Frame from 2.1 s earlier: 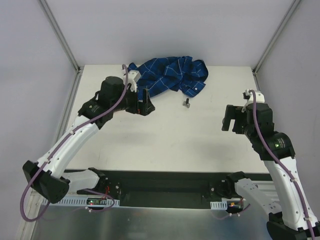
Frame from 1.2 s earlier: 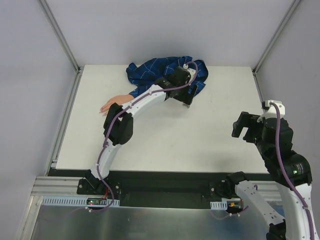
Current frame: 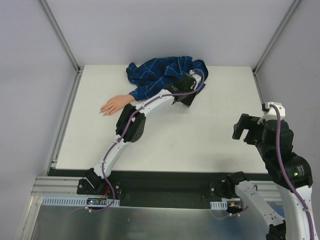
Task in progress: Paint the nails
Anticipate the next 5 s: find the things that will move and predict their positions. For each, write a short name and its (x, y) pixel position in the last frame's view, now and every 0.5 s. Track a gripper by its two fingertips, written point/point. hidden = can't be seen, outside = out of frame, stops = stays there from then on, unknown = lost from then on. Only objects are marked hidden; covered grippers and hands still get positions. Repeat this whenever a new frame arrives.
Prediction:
glass nail polish bottle: (186, 104) (186, 105) (179, 107) (168, 123) (165, 126) (164, 127) (163, 126) (163, 125) (173, 121) (177, 119) (178, 119)
black nail polish cap with brush: hidden hidden (177, 104) (167, 119) (163, 122) (163, 123) (162, 122) (162, 120) (171, 116) (176, 113) (178, 114)
robot's left gripper: (185, 99)/(191, 102) (188, 100)/(189, 100) (179, 101)/(181, 101) (166, 120)/(168, 119) (163, 120)/(165, 120) (163, 121)/(165, 121) (162, 121)/(164, 120) (154, 121)/(169, 120) (157, 113)/(169, 115) (170, 114)/(177, 115) (178, 115)/(182, 116)
robot's right gripper: (236, 125)/(258, 128) (233, 126)/(255, 128) (207, 128)/(225, 124) (176, 128)/(187, 117) (164, 133)/(171, 123) (163, 132)/(168, 124) (161, 129)/(164, 125) (161, 128)/(162, 125) (170, 124)/(172, 121) (173, 122)/(175, 119) (174, 122)/(177, 120)

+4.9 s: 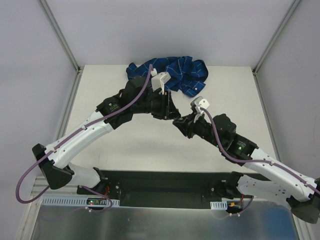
glass nail polish bottle: (178, 119) (176, 123) (172, 134) (169, 137) (166, 133) (162, 123) hidden (167, 119) (162, 124) (159, 118) hidden
black nail polish cap with brush: (178, 114) (175, 118) (170, 128) (167, 131) (165, 127) (161, 118) hidden (163, 112) (159, 118) (156, 110) (155, 106)
robot's left gripper: (177, 114)/(181, 115) (180, 116)/(182, 117) (168, 135)/(168, 136) (169, 131)/(169, 140) (172, 129)/(172, 130) (163, 108)/(165, 108) (156, 104)/(172, 103) (155, 111)/(160, 122) (163, 115)/(163, 123) (157, 101)/(158, 101) (148, 98)/(163, 100)
robot's right gripper: (174, 121)/(177, 119) (175, 124)/(177, 121) (165, 143)/(165, 140) (163, 142)/(163, 138) (162, 141)/(161, 137) (157, 118)/(160, 115) (159, 113)/(162, 110) (161, 130)/(161, 127) (157, 130)/(156, 127) (150, 114)/(154, 111) (150, 115)/(153, 111)

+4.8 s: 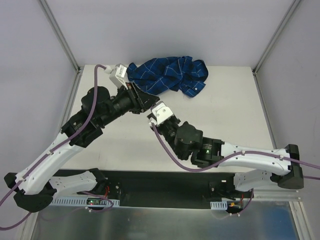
glass nail polish bottle: hidden (160, 120) (159, 127) (157, 118) (159, 113) (163, 116) (162, 121) hidden (163, 112) (165, 119) (163, 119)
black nail polish cap with brush: (155, 103) (155, 114) (153, 120) (154, 113) (158, 108) (159, 110) (158, 116) hidden (162, 107) (163, 114) (161, 114)
robot's left gripper: (156, 97)/(159, 97) (143, 104)/(154, 113) (153, 109)/(158, 120) (162, 113)/(162, 114) (162, 100)/(163, 100) (154, 104)/(165, 109) (158, 108)/(162, 117) (161, 105)/(162, 106) (157, 102)/(168, 104) (162, 106)/(166, 113) (165, 110)/(165, 110)
robot's right gripper: (154, 109)/(157, 106) (155, 124)/(157, 120) (154, 132)/(154, 128) (154, 125)/(154, 122) (157, 109)/(161, 107) (160, 117)/(162, 114) (157, 128)/(157, 125) (153, 115)/(156, 112) (155, 114)/(158, 110) (162, 124)/(163, 121) (160, 125)/(160, 122)

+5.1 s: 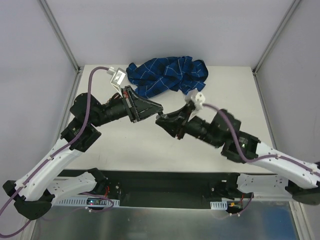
black nail polish cap with brush: (160, 112) (159, 105) (162, 110) (160, 116) hidden hidden (161, 111) (160, 116) (160, 111) (159, 107) (165, 111)
robot's left gripper: (163, 106)/(163, 107) (159, 98)/(161, 99) (152, 103)/(160, 112) (160, 110)/(163, 121) (165, 109)/(165, 110) (161, 101)/(162, 101) (154, 104)/(164, 107) (159, 108)/(163, 113) (163, 107)/(164, 108) (162, 101)/(163, 101) (155, 105)/(164, 107)
robot's right gripper: (155, 121)/(157, 118) (158, 109)/(162, 106) (163, 119)/(164, 116) (159, 128)/(159, 125) (158, 122)/(159, 119) (160, 110)/(163, 108) (161, 120)/(164, 117) (159, 127)/(159, 124) (158, 120)/(160, 117) (162, 112)/(165, 109) (165, 120)/(167, 117)

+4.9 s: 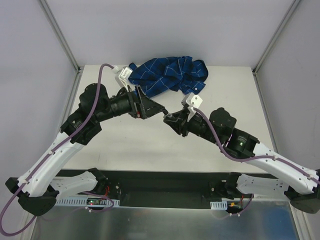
black nail polish cap with brush: (165, 111) (164, 113) (163, 109) (162, 106) (162, 107) (162, 111) (162, 110) (159, 105) (161, 109) (162, 111) (164, 111)
robot's left gripper: (155, 105)/(165, 107) (160, 105)/(166, 109) (166, 109)/(167, 109) (163, 103)/(164, 102) (159, 104)/(168, 101) (160, 105)/(166, 106) (166, 105)/(166, 105) (162, 100)/(163, 100) (155, 104)/(165, 101) (159, 105)/(164, 105) (161, 107)/(165, 107)
robot's right gripper: (165, 119)/(167, 116) (162, 122)/(164, 119) (163, 119)/(164, 116) (163, 110)/(166, 108) (162, 113)/(165, 110) (160, 121)/(161, 118) (161, 119)/(163, 117) (162, 113)/(165, 110) (161, 116)/(164, 113) (162, 120)/(165, 117) (164, 119)/(166, 116)

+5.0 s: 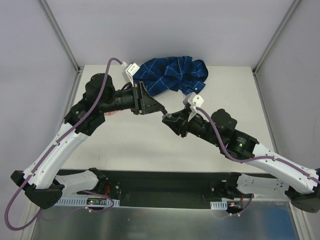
black nail polish cap with brush: (164, 111) (163, 112) (163, 111) (162, 111) (160, 109) (160, 109) (159, 108) (159, 108) (159, 108) (158, 108) (152, 104)
robot's left gripper: (161, 107)/(165, 107) (163, 108)/(165, 108) (163, 108)/(164, 108) (161, 106)/(162, 106) (160, 105)/(161, 105) (159, 104)/(160, 104) (158, 103)/(159, 103) (158, 103)/(159, 103) (157, 103)/(159, 103) (156, 103)/(157, 102) (147, 98)/(148, 97)

